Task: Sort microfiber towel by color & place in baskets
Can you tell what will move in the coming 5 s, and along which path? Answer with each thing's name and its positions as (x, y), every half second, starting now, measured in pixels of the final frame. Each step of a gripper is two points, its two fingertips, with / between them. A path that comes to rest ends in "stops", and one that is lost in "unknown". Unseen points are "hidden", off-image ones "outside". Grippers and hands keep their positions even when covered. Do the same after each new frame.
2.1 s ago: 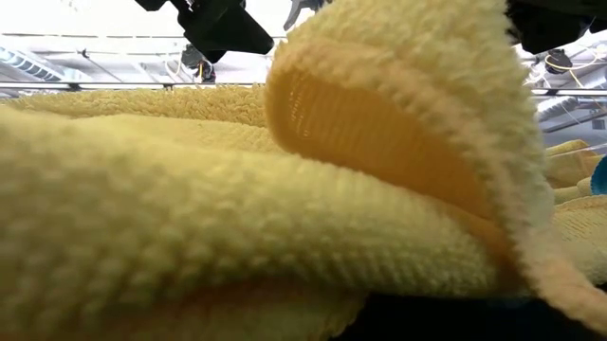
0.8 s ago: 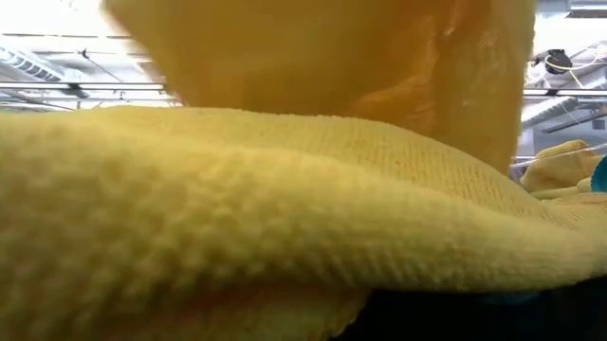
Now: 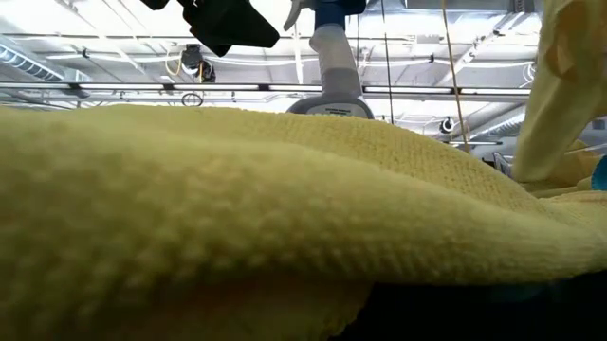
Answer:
yellow microfiber towel: (574, 66) (586, 63) (598, 118) (584, 145) (580, 157) stops
robot's left gripper: (272, 38)/outside (273, 40)/outside (277, 44)/(252, 1) (279, 46)/(257, 6) (284, 52)/(266, 15) (284, 53)/(266, 16) (284, 53)/(266, 16) (282, 52)/(262, 13) (275, 61)/(254, 24) (260, 135)/(236, 114) (260, 131)/(231, 104)
robot's right gripper: outside outside outside outside outside outside outside outside outside/(598, 87) outside/(583, 31) outside/(580, 11)

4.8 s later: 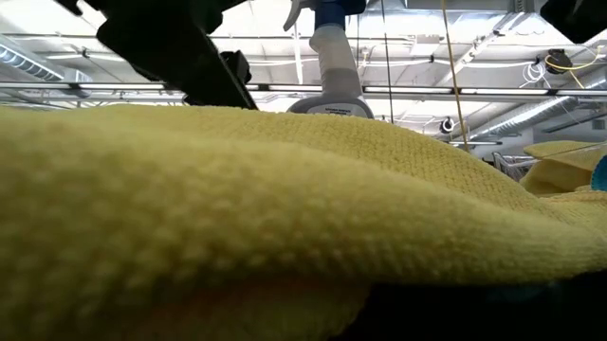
yellow microfiber towel: (237, 210) (237, 210) (237, 213) (230, 187) (266, 180) (239, 162) (202, 140) (228, 123) (236, 118) (255, 115) (324, 124)
blue microfiber towel: hidden hidden hidden (351, 256) hidden hidden (320, 162) (341, 166) (344, 171) (353, 178) (385, 189)
robot's left gripper: (263, 134)/(239, 112) (241, 114)/(191, 71) (200, 192)/(108, 169) (177, 207)/(136, 202) (146, 146)/(138, 144) outside outside outside outside outside outside
robot's right gripper: outside/(580, 13) outside/(580, 17) outside/(579, 5) outside/(578, 7) outside/(578, 11) outside outside outside outside/(333, 2) outside outside

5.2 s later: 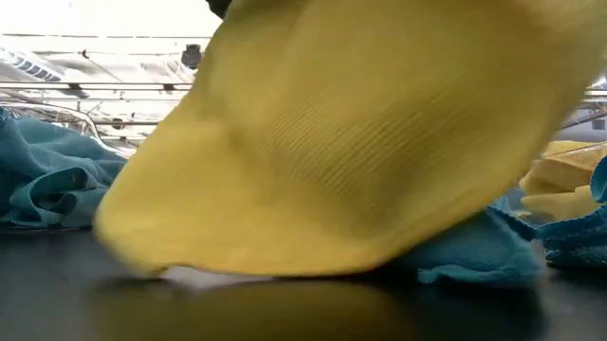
yellow microfiber towel: (351, 128) (418, 11) (517, 13) (536, 9) hidden (496, 43) (531, 93) (555, 62) (590, 52) (594, 93) (593, 110)
blue microfiber towel: (398, 194) (391, 170) (356, 185) stops
robot's left gripper: (303, 8)/outside (282, 47)/(251, 14) (275, 57)/(244, 26) (275, 57)/(244, 26) (277, 58)/(248, 28) (281, 61)/(256, 33) (285, 65)/(262, 39) (286, 67)/(264, 42) (286, 69)/(267, 43) (300, 56)/(286, 24) (319, 23)/outside

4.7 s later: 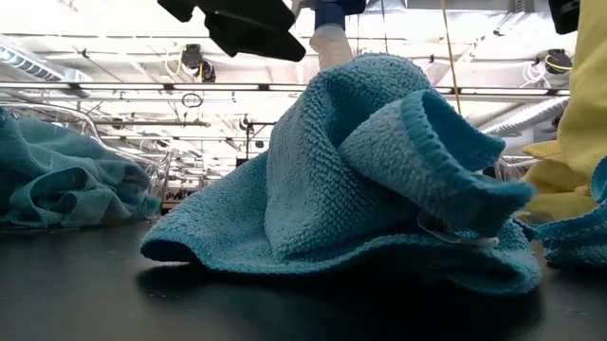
yellow microfiber towel: (593, 104) (593, 114) (590, 131) (590, 133) (589, 138) (587, 142) (586, 140) (586, 135) stops
blue microfiber towel: (356, 185) (356, 185) (356, 185) (356, 185) (356, 185) (356, 185) (356, 185) (356, 185) (354, 185) (356, 193) (360, 205)
robot's left gripper: (302, 54)/(288, 22) (321, 19)/outside (323, 17)/outside (321, 19)/outside (321, 20)/outside (322, 19)/outside (317, 27)/outside (311, 34)/outside (289, 86)/(257, 49) (298, 155)/(269, 145) (287, 248)/(253, 271)
robot's right gripper: outside outside outside outside outside outside outside outside/(595, 50) outside outside outside

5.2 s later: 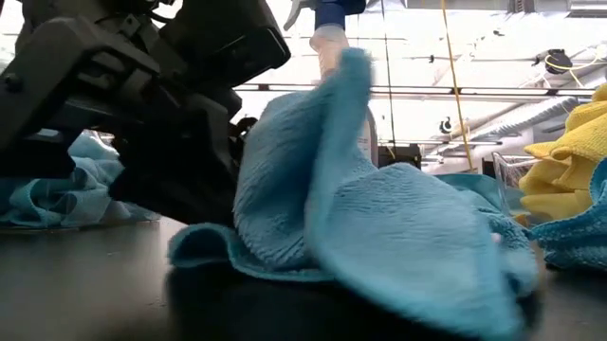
blue microfiber towel: (360, 208) (318, 199) (211, 148) (104, 97) (81, 116) (81, 151) (83, 164) (94, 157) stops
robot's left gripper: (285, 254)/(264, 270) (265, 220)/(263, 221) (161, 86)/(160, 85) (90, 79)/(89, 78) (69, 90)/(68, 90) (72, 157)/(71, 157) (76, 186)/(68, 188) (106, 148)/(85, 154) (114, 92)/(93, 92) (142, 28)/outside outside

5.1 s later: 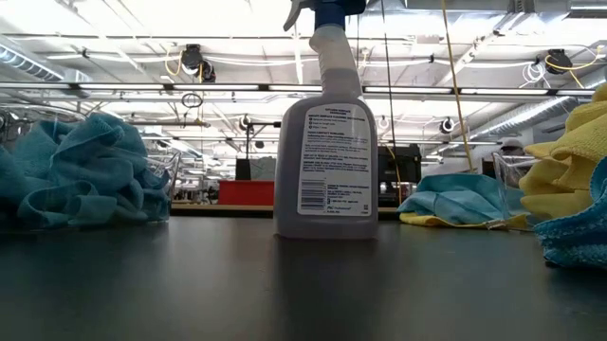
yellow microfiber towel: (579, 159) (579, 159) (579, 159) (578, 160) (574, 162) (574, 160) (574, 164) (574, 172) (574, 171) (575, 165) (575, 165)
yellow microfiber towel: (586, 133) (586, 133) (586, 134) (586, 138) (584, 132) (578, 117) (584, 137) (586, 160) (586, 151) (583, 142) (583, 142)
robot's left gripper: outside outside outside outside outside outside outside outside outside outside (232, 23)/outside
robot's right gripper: outside outside outside/(601, 71) outside/(596, 131) (605, 112)/(602, 112) (587, 82)/(587, 82) outside outside outside outside/(605, 76) outside/(588, 22)

